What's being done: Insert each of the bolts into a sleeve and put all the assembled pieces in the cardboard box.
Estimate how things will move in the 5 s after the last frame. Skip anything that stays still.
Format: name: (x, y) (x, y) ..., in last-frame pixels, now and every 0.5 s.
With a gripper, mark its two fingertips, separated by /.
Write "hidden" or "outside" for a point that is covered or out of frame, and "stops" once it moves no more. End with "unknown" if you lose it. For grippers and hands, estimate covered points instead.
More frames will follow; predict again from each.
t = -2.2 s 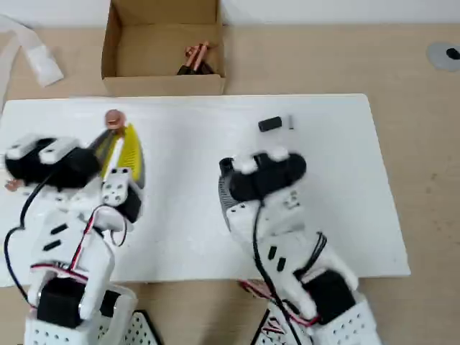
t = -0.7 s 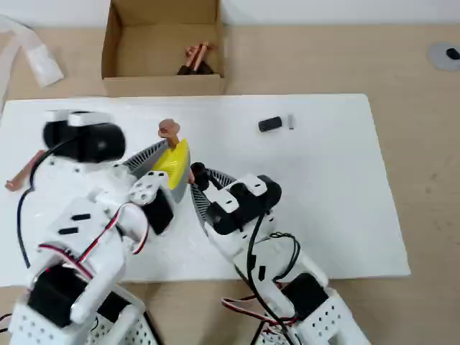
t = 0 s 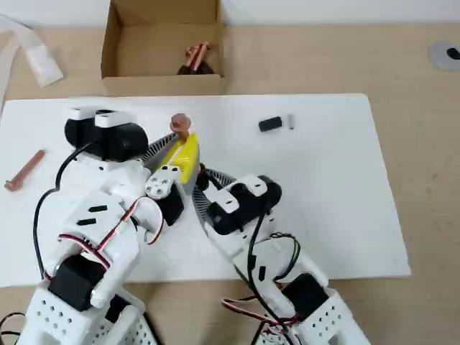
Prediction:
copper-colored bolt: (190, 146) (192, 145) (194, 145) (197, 146) (198, 146) (198, 149) (195, 138) (187, 112) hidden hidden hidden
black sleeve: (201, 178) (202, 178) (203, 178) (203, 179) (203, 180) (204, 177) (201, 159) (192, 128) hidden hidden hidden
left gripper: (178, 134)/(194, 133) (180, 132)/(196, 132) (183, 131)/(198, 131) (187, 132)/(201, 133) (189, 132)/(202, 134) (183, 142)/(194, 144) (157, 150)/(166, 150) (106, 146)/(124, 142) (67, 151)/(89, 146) (50, 154)/(72, 149) (47, 157)/(70, 151)
right gripper: (193, 183)/(208, 170) (194, 184)/(208, 170) (195, 184)/(208, 170) (196, 184)/(208, 171) (196, 185)/(208, 171) (196, 182)/(209, 170) (193, 162)/(208, 154) (184, 130)/(199, 122) (161, 51)/(176, 44) (157, 40)/(175, 33) (163, 63)/(194, 47)

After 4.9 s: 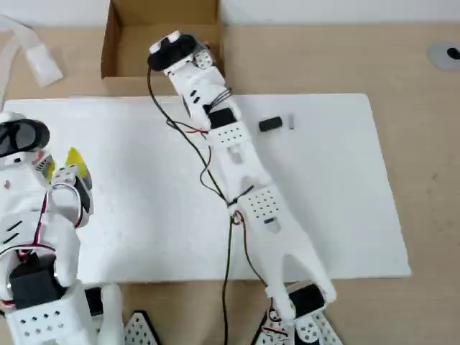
copper-colored bolt: (24, 171) (24, 171) hidden (24, 171) (24, 171) (26, 172) (33, 175) (39, 181) (46, 178) (51, 173) (52, 169)
left gripper: (50, 153)/(73, 148) (32, 171)/(59, 160) (11, 162)/(40, 149) (10, 171)/(35, 157) (13, 179)/(31, 163) (17, 184)/(30, 167) (20, 184)/(31, 171) (25, 183)/(40, 176) (35, 178)/(47, 173) (42, 173)/(52, 169) (47, 167)/(56, 165)
right gripper: (162, 63)/(193, 49) (167, 60)/(199, 42) (205, 78)/(231, 66) (215, 90)/(241, 78) (216, 91)/(242, 78) (216, 91)/(242, 79) (219, 94)/(245, 83) (234, 105)/(261, 104) (256, 112)/(279, 123) (266, 114)/(284, 131) (267, 116)/(281, 131)

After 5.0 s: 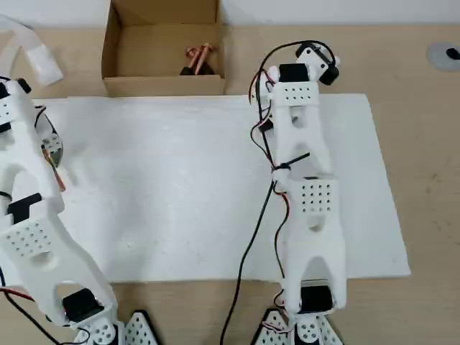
copper-colored bolt: (52, 169) (52, 169) (52, 165) (50, 143) (45, 120) (63, 119) (100, 119) (136, 119) (157, 119) (162, 130) (162, 139)
black sleeve: (270, 124) (269, 126) (254, 131) (221, 128) hidden (192, 64) (188, 109) (183, 153) (181, 168) (182, 171) (183, 172)
left gripper: (47, 167)/(56, 165) (47, 167)/(56, 165) (47, 163)/(56, 160) (44, 134)/(55, 130) (35, 105)/(49, 99) (56, 117)/(73, 112) (90, 114)/(106, 109) (123, 111)/(139, 106) (143, 110)/(160, 105) (149, 120)/(167, 116) (148, 128)/(166, 124)
right gripper: (267, 116)/(281, 131) (266, 118)/(279, 131) (249, 123)/(262, 132) (210, 114)/(225, 115) (187, 76)/(204, 72) (182, 69)/(200, 62) (178, 113)/(195, 105) (174, 158)/(190, 149) (172, 173)/(187, 158) (172, 176)/(187, 160) (172, 177)/(187, 160)

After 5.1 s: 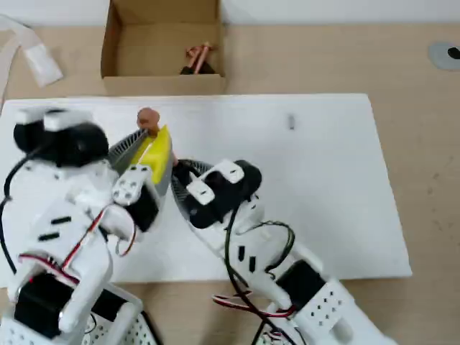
copper-colored bolt: (162, 140) (156, 146) (170, 149) (170, 148) (171, 148) (179, 154) (192, 145) (203, 68) hidden hidden hidden
black sleeve: (183, 172) (182, 172) (184, 173) (183, 173) (184, 173) (187, 173) (195, 155) (203, 69) (191, 21) hidden hidden
left gripper: (147, 129)/(165, 126) (140, 135)/(160, 132) (156, 138)/(175, 137) (155, 138)/(173, 136) (156, 137)/(174, 135) (162, 151)/(182, 150) (141, 181)/(168, 184) (76, 182)/(83, 180) (70, 186)/(75, 185) (71, 188)/(75, 187) (75, 200)/(79, 200)
right gripper: (172, 177)/(187, 160) (172, 177)/(186, 160) (174, 178)/(188, 161) (174, 178)/(187, 162) (175, 178)/(188, 161) (178, 177)/(192, 159) (183, 155)/(200, 139) (191, 72)/(209, 63) (182, 31)/(201, 24) (189, 60)/(213, 52) (196, 78)/(224, 69)

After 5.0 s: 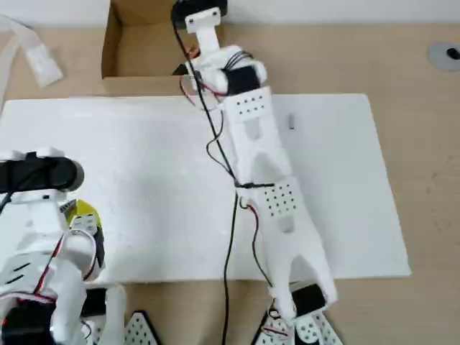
left gripper: (75, 200)/(79, 200) (89, 210)/(94, 209) (91, 218)/(96, 217) (97, 224)/(102, 224) stops
right gripper: (196, 78)/(224, 69) (214, 86)/(239, 78) (271, 167)/(292, 162) (273, 209)/(286, 205) (269, 228)/(277, 224) (277, 229)/(284, 226) stops

